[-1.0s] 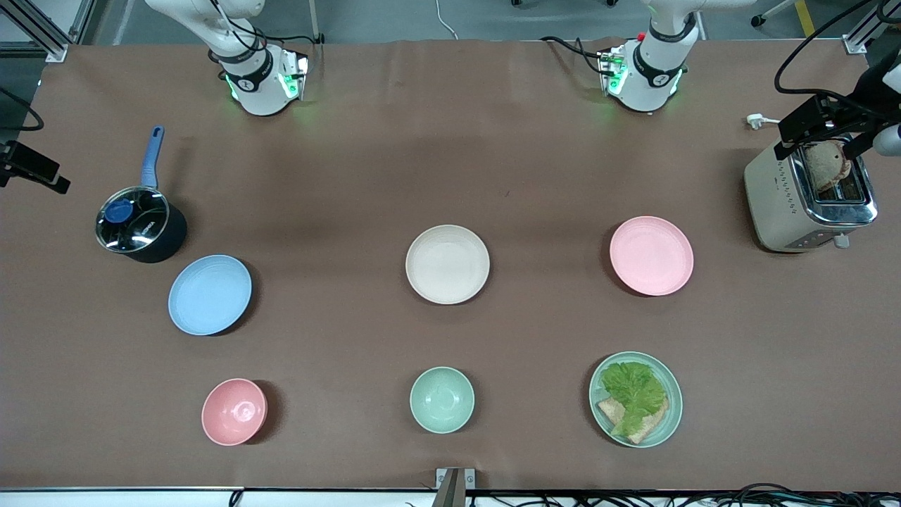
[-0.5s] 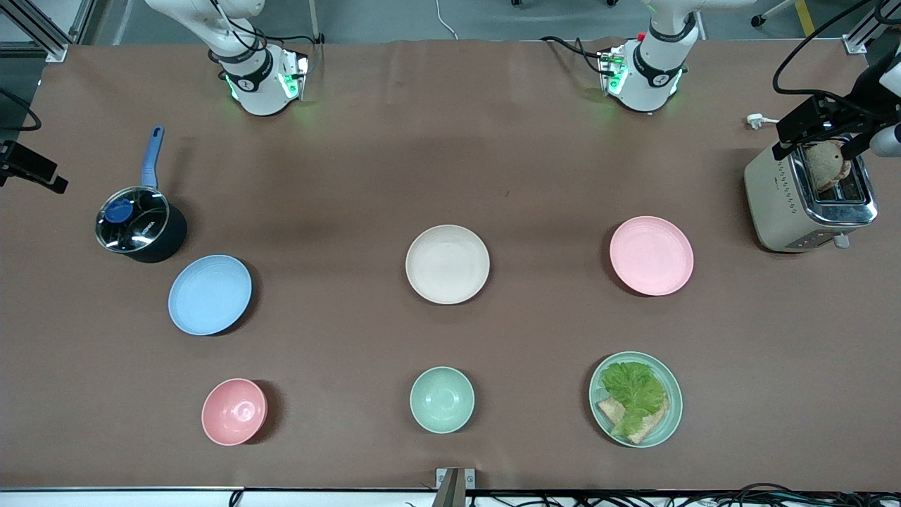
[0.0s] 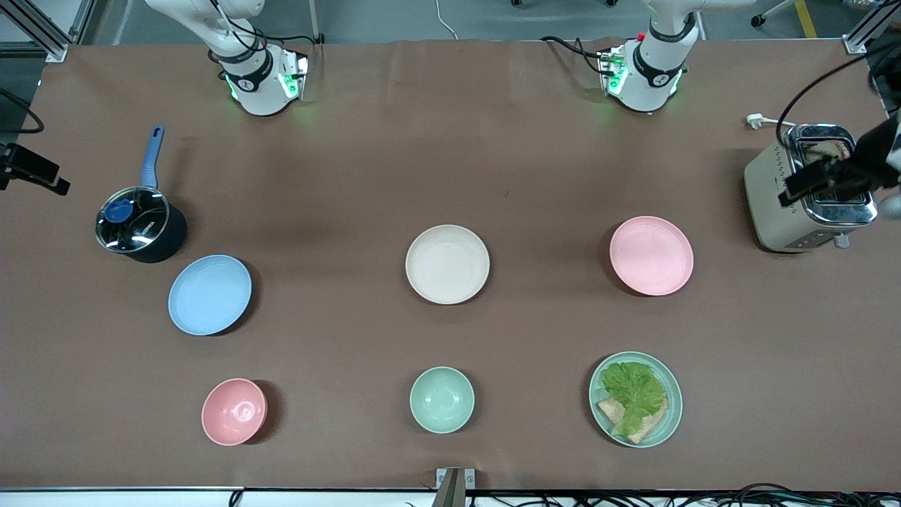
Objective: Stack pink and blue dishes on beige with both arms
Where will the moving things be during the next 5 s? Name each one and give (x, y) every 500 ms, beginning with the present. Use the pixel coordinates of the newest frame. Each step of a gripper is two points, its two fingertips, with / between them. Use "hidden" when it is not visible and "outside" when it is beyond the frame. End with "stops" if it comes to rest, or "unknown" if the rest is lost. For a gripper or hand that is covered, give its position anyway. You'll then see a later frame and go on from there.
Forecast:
blue plate: (210, 294) (210, 294) (210, 294) (210, 294) (203, 296) (190, 300) (193, 302) (254, 252) (337, 247) (393, 255) (435, 253)
pink plate: (652, 255) (652, 255) (652, 255) (652, 255) (648, 260) (641, 270) (550, 263) (484, 269) (456, 266) (448, 263) (448, 263)
robot's left gripper: (783, 201)/(836, 197) (740, 254)/(779, 251) (702, 264)/(734, 264) (684, 259)/(706, 257) (681, 259)/(687, 258) (682, 266)/(683, 266) (585, 258)/(587, 258) (515, 259)/(517, 258) (487, 251)/(491, 250) (494, 255)/(525, 249) (567, 277)/(610, 271)
robot's right gripper: (10, 185)/(66, 190) (67, 264)/(109, 268) (130, 301)/(160, 302) (162, 296)/(183, 296) (177, 293)/(183, 293) (156, 297)/(158, 297) (144, 295)/(146, 296) (198, 248)/(200, 248) (302, 246)/(304, 246) (348, 247)/(350, 247) (395, 247)/(396, 247)

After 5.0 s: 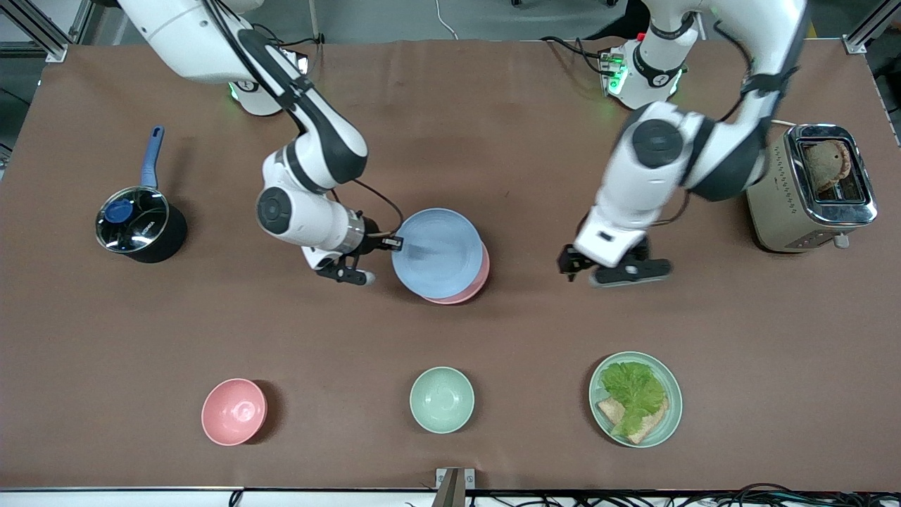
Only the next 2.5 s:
robot's left gripper: (571, 278)/(614, 272) (672, 255)/(725, 254) (768, 207)/(832, 208) (816, 167)/(883, 165) (830, 157)/(900, 157) (831, 150)/(900, 150)
robot's right gripper: (397, 246)/(398, 247) (413, 240)/(415, 240) (401, 246)/(418, 249) (285, 251)/(327, 256) (94, 231)/(144, 243) outside/(38, 194)

